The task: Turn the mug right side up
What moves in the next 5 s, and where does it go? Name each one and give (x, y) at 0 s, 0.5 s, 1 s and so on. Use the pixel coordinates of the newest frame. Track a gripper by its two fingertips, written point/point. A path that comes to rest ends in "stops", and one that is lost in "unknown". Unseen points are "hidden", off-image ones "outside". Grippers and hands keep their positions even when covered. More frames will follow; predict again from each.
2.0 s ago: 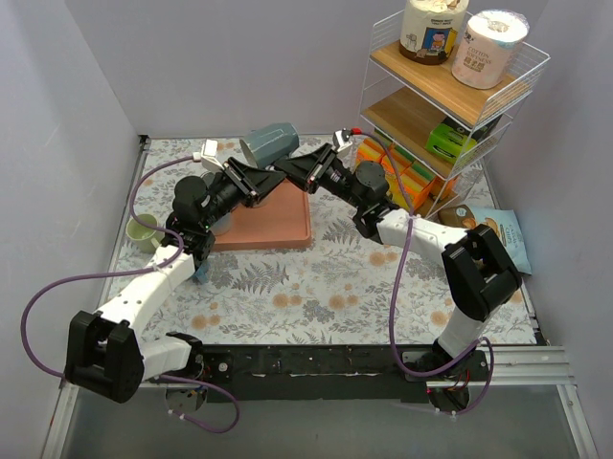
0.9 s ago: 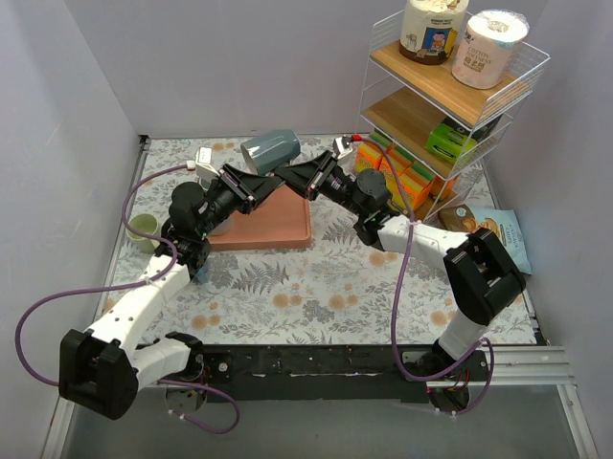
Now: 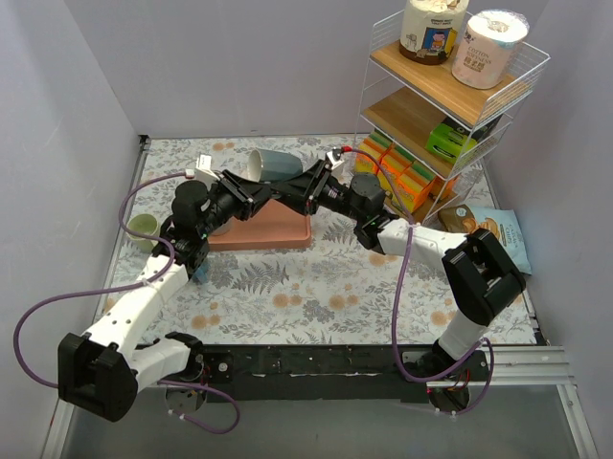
dark teal mug: (275, 167) (271, 177) (274, 176) (324, 193) (378, 239) (412, 254) (417, 253) stops
robot's left gripper: (274, 188)/(275, 185) (272, 190)/(274, 186) (275, 186)/(278, 183) (334, 204)/(338, 203) (371, 246)/(376, 246) (400, 260)/(404, 263) (401, 258)/(416, 271) (391, 227)/(422, 251) (290, 173)/(328, 170) (250, 188)/(280, 169) (248, 196)/(276, 176)
robot's right gripper: (272, 185)/(274, 194) (282, 194)/(282, 204) (301, 195)/(303, 202) (374, 184)/(384, 191) (423, 183)/(438, 190) (431, 191)/(447, 199) (430, 188)/(447, 196) (429, 178)/(443, 186) (336, 177)/(351, 173) (286, 178)/(299, 169) (272, 170)/(282, 166)

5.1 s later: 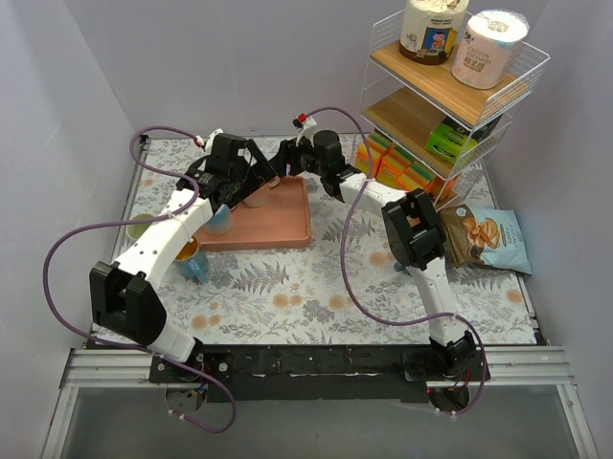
pink mug: (255, 187) (255, 187) (253, 193) (253, 194) (252, 194) (251, 194) (250, 194) (254, 196) (263, 203) stops
robot's left gripper: (245, 194)/(273, 174) (240, 193)/(268, 173) (236, 196)/(265, 177) (237, 201)/(265, 183) (231, 198)/(259, 180) (212, 180)/(242, 157) (211, 184)/(241, 161) (212, 191)/(242, 170) (214, 196)/(244, 175) stops
robot's right gripper: (267, 164)/(280, 158) (264, 166)/(277, 162) (272, 181)/(283, 176) (272, 182)/(284, 170) (272, 199)/(278, 181) (271, 205)/(276, 187) (263, 195)/(266, 184) (269, 193)/(269, 193) (283, 205)/(284, 201) (281, 210)/(285, 198) (283, 204)/(283, 203)

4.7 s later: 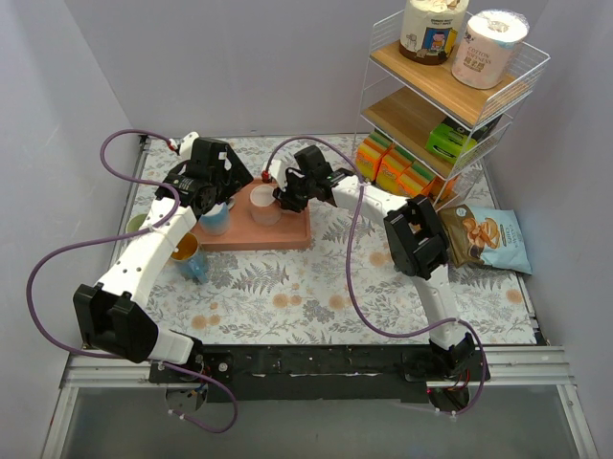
pink mug: (266, 205) (265, 204) (272, 201) (266, 164) (265, 143) (263, 142) (263, 143) (262, 144) (260, 140) (258, 134) (322, 176)
robot's left gripper: (215, 199)/(245, 178) (218, 201)/(247, 180) (235, 222)/(262, 204) (262, 209)/(278, 196) (274, 178)/(280, 169) (276, 171)/(279, 167) (277, 172)/(278, 169) (276, 170)/(278, 168) (275, 168)/(276, 165) (270, 158)/(272, 156) (326, 197)/(330, 196)
robot's right gripper: (282, 208)/(284, 200) (283, 204)/(283, 203) (287, 216)/(289, 216) (275, 178)/(275, 179) (275, 161)/(275, 162) (272, 163)/(272, 164) (271, 165)/(271, 167) (271, 163)/(272, 166) (272, 159)/(272, 165) (283, 161)/(287, 167) (373, 133)/(384, 138)

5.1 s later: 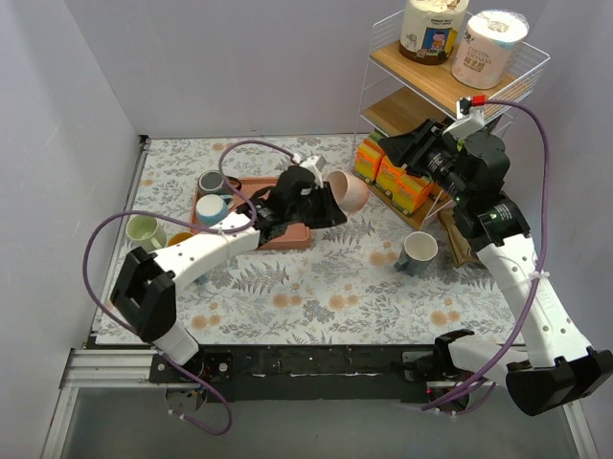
pink mug: (346, 192) (369, 221) (380, 228) stops
light blue and white mug: (215, 214) (215, 214) (215, 214) (215, 214) (215, 214) (215, 214) (215, 214) (215, 214) (214, 214) (216, 216) (235, 219)
robot's left gripper: (340, 218)/(344, 217) (360, 243)/(365, 245) (369, 246)/(373, 248) (363, 239)/(376, 248) (358, 220)/(389, 236) (267, 160)/(304, 156) (198, 200)/(229, 181) (191, 220)/(222, 206) (192, 217)/(223, 204) (198, 216)/(224, 205) (223, 221)/(250, 214)
robot's right gripper: (381, 139)/(393, 144) (399, 158)/(411, 163) (416, 156)/(428, 162) (419, 159)/(432, 164) (414, 154)/(433, 162) (358, 148)/(381, 147) (281, 189)/(297, 183) (284, 197)/(299, 191) (285, 199)/(300, 194) (286, 205)/(302, 198) (284, 223)/(296, 210)

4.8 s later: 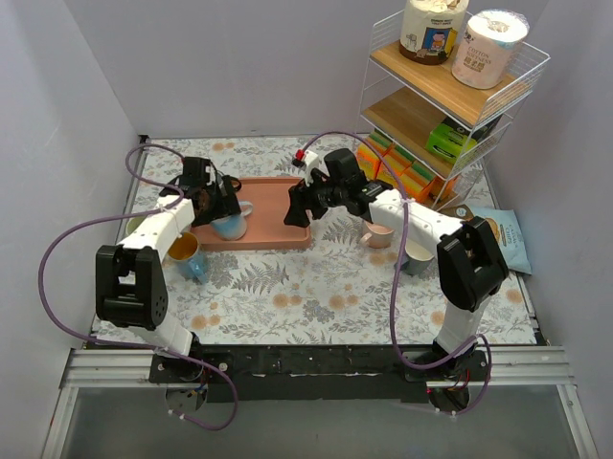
light blue and white mug: (230, 220) (246, 216) (254, 218) (258, 219) (257, 219) (257, 219) (257, 217) (260, 209) (253, 192) (248, 169) (245, 153)
robot's left gripper: (213, 221)/(239, 212) (229, 214)/(256, 211) (241, 215)/(268, 220) (243, 210)/(273, 218) (224, 199)/(259, 199) (215, 215)/(249, 208) (216, 218)/(251, 210) (228, 223)/(259, 214) (248, 219)/(271, 210) (253, 205)/(265, 196) (258, 183)/(264, 173)
robot's right gripper: (285, 220)/(297, 208) (286, 226)/(298, 213) (289, 228)/(300, 213) (286, 234)/(294, 216) (273, 224)/(280, 205) (271, 224)/(273, 217) (273, 220)/(274, 217) (271, 211)/(273, 209) (266, 202)/(267, 202) (261, 179)/(262, 181) (259, 165)/(259, 168)

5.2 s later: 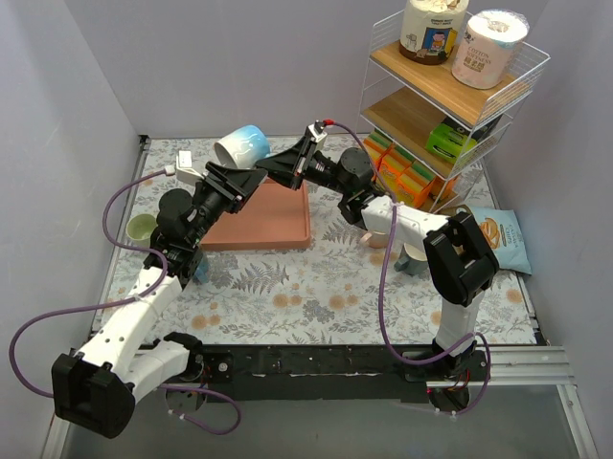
light blue and white mug: (242, 149) (243, 146) (243, 140) (267, 150) (316, 180) (331, 199) hidden hidden hidden (345, 208) (345, 208)
robot's left gripper: (260, 178)/(265, 170) (262, 171)/(263, 168) (262, 166)/(263, 163) (262, 148)/(265, 146) (316, 201)/(321, 200) (334, 218)/(338, 218) (337, 225)/(342, 226) (341, 223)/(346, 224) (337, 228)/(347, 230) (326, 220)/(359, 224) (261, 167)/(291, 149)
robot's right gripper: (257, 162)/(257, 165) (257, 161)/(256, 164) (259, 154)/(258, 162) (302, 167)/(307, 174) (367, 165)/(380, 171) (381, 170)/(396, 176) (390, 171)/(405, 177) (391, 172)/(406, 179) (391, 175)/(406, 182) stops

